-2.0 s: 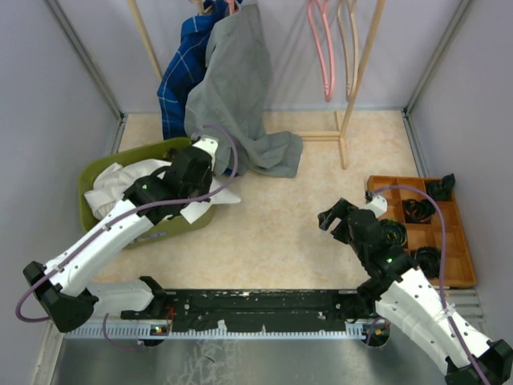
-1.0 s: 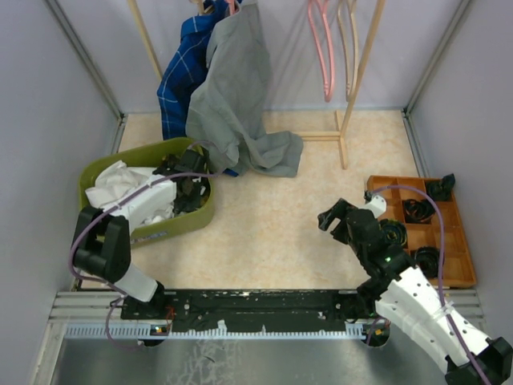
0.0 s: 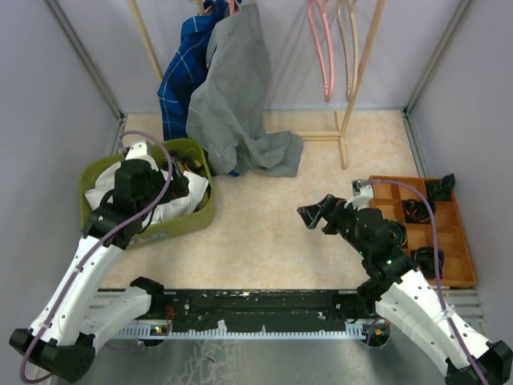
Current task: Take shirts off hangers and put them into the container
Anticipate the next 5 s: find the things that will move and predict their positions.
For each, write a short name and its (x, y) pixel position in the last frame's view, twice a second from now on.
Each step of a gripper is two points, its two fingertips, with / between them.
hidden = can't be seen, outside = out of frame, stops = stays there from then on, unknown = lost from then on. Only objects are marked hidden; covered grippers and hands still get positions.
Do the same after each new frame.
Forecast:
gray shirt: (236, 103) (236, 103) (236, 103) (236, 103) (236, 103) (236, 103) (239, 105) (246, 109) (257, 106) (269, 103) (280, 105)
pink hanger: (236, 38) (236, 38) (236, 38) (236, 38) (236, 38) (236, 38) (238, 38) (245, 38) (265, 38) (279, 36) (283, 34)
robot's left gripper: (158, 186)/(186, 179) (158, 195)/(185, 188) (153, 206)/(179, 198) (148, 205)/(175, 197) (147, 205)/(174, 196) (146, 207)/(173, 197) stops
robot's right gripper: (299, 208)/(320, 211) (286, 194)/(306, 189) (268, 170)/(296, 161) (252, 130)/(283, 123) (228, 95)/(261, 90) (188, 70)/(225, 67) (208, 84)/(243, 78) (237, 77)/(268, 75) (271, 73)/(273, 73) (299, 66)/(301, 66) (305, 63)/(307, 63)

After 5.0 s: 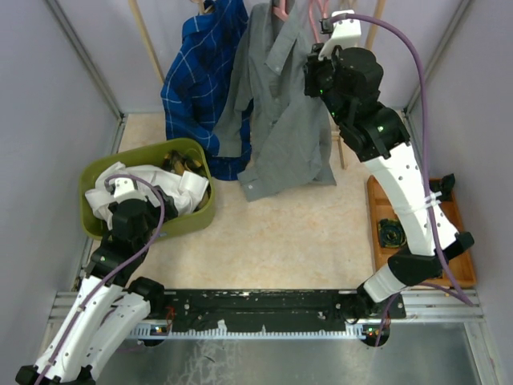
gray shirt: (281, 105) (279, 103) (277, 101) (274, 109) (272, 157) (271, 189) (274, 199) (277, 207) (277, 209) (277, 210) (278, 213)
pink hanger: (283, 34) (279, 29) (274, 24) (269, 36) (261, 110) (255, 158) (251, 170) (247, 180) (246, 182) (246, 184) (249, 187)
robot's left gripper: (144, 208)/(171, 198) (145, 208)/(172, 198) (144, 209)/(171, 198) (144, 209)/(171, 198) (144, 209)/(171, 199) (156, 207)/(182, 199) (165, 184)/(187, 180) (219, 179)/(228, 184) (235, 171)/(244, 176) (236, 164)/(246, 168) (248, 170)/(248, 170)
robot's right gripper: (305, 64)/(307, 64) (300, 62)/(303, 62) (299, 56)/(301, 56) (296, 67)/(298, 67) (301, 125)/(303, 125) (304, 184)/(306, 182) (310, 192)/(311, 191) (300, 198)/(301, 197) (296, 202)/(297, 201) (297, 205)/(298, 204) (295, 211)/(304, 199)

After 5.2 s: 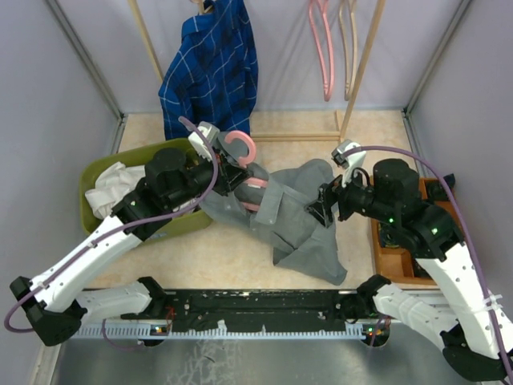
pink hanger: (251, 188) (247, 184) (241, 182) (242, 187) (243, 184) (247, 186) (255, 191) (247, 187) stops
robot's left gripper: (250, 170)/(251, 171) (242, 164)/(245, 165) (237, 162)/(239, 163) (241, 169)/(244, 170) (243, 166)/(245, 167) (247, 169)/(249, 170) (254, 173)/(257, 173) (244, 168)/(246, 169) (247, 169)/(249, 170) (250, 170)/(252, 171) (252, 173)/(254, 174)
robot's right gripper: (306, 206)/(325, 189) (326, 212)/(329, 210) (345, 189)/(346, 189) (335, 199)/(336, 199) (337, 190)/(361, 183) (316, 187)/(336, 174) (295, 184)/(299, 182) (325, 178)/(327, 177) (284, 183)/(298, 173) (306, 177)/(307, 176) (313, 180)/(314, 179)

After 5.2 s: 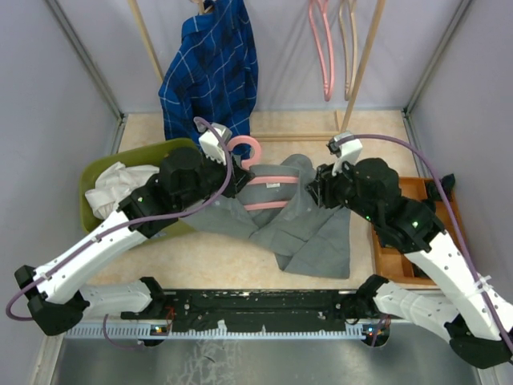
gray shirt: (277, 216) (279, 213) (280, 210) (279, 211) (274, 216) (268, 222) (265, 226) stops
pink hanger: (249, 189) (250, 189) (250, 189) (250, 190) (248, 193) (247, 197) (248, 202) (252, 211) (255, 215) stops
robot's left gripper: (250, 172)/(252, 173) (248, 171)/(251, 172) (247, 169)/(250, 170) (248, 176)/(250, 178) (242, 182)/(243, 183) (239, 180)/(240, 181) (250, 189)/(251, 190) (254, 198)/(254, 199) (256, 204)/(257, 205) stops
robot's right gripper: (306, 185)/(316, 180) (290, 190)/(310, 182) (311, 179)/(312, 179) (337, 171)/(339, 171) (326, 184)/(328, 185) (317, 188)/(328, 187) (327, 182)/(351, 171) (322, 189)/(345, 169) (313, 208)/(323, 190) (314, 203)/(316, 199) (311, 213)/(318, 197)

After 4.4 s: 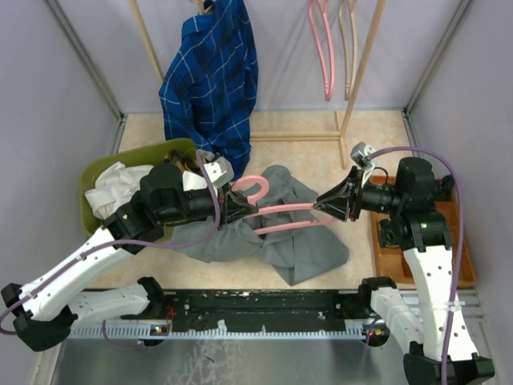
pink hanger: (256, 219) (257, 218) (253, 213) (250, 195) (270, 181) (282, 164) (295, 129) (314, 86) (304, 65) (303, 47) (305, 37)
robot's left gripper: (257, 206)/(258, 207) (258, 207)/(258, 207) (254, 204)/(255, 205) (237, 183)/(249, 199) (231, 186)/(237, 189) (228, 195)/(228, 195) (248, 206)/(248, 206) (242, 196)/(257, 209) (234, 191)/(253, 205) stops
robot's right gripper: (314, 204)/(316, 199) (311, 212)/(317, 197) (313, 210)/(324, 194) (317, 203)/(318, 202) (332, 195)/(333, 194) (344, 196)/(345, 194) (354, 173)/(356, 171) (362, 128)/(364, 128) (332, 95)/(334, 94) (326, 72)/(327, 72) (322, 53)/(324, 53)

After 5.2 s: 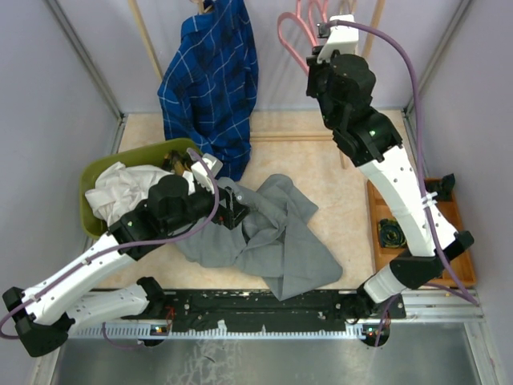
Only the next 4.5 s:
gray shirt: (261, 233) (261, 233) (261, 233) (261, 237) (265, 235) (270, 233) stops
robot's left gripper: (231, 194)/(252, 208) (232, 195)/(254, 208) (236, 195)/(260, 206) (234, 229)/(257, 243) (260, 251)/(260, 252) (284, 228)/(284, 228) (262, 214)/(277, 222) (260, 201)/(284, 213) (253, 211)/(277, 219) (269, 231)/(270, 231)
robot's right gripper: (313, 64)/(316, 63) (305, 89)/(337, 82) (321, 171)/(348, 166) (317, 184)/(342, 186) (315, 186)/(340, 189) (324, 185)/(349, 190) (324, 186)/(350, 190) (323, 189)/(349, 193) stops

